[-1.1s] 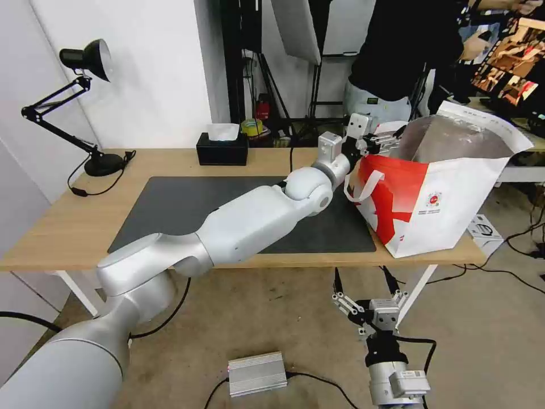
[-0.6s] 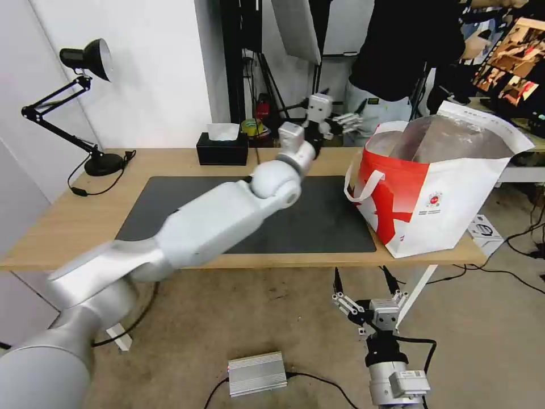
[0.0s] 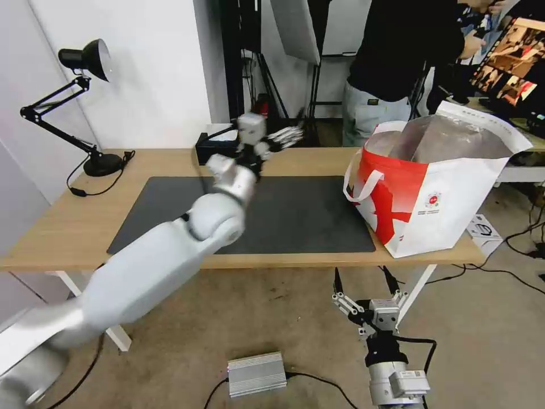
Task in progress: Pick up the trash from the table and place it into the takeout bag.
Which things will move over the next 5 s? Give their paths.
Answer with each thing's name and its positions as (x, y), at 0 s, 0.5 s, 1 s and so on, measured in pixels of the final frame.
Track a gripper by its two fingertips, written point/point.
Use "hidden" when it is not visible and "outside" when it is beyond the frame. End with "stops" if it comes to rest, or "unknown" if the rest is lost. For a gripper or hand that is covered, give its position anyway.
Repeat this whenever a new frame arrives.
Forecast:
robot's left gripper: (259, 102)/(301, 110) (187, 147)/(231, 154) (146, 195)/(195, 196) (126, 230)/(180, 229) (152, 289)/(201, 282) (158, 309)/(206, 301) (158, 300)/(207, 295) (153, 293)/(204, 288) (151, 286)/(204, 282) stops

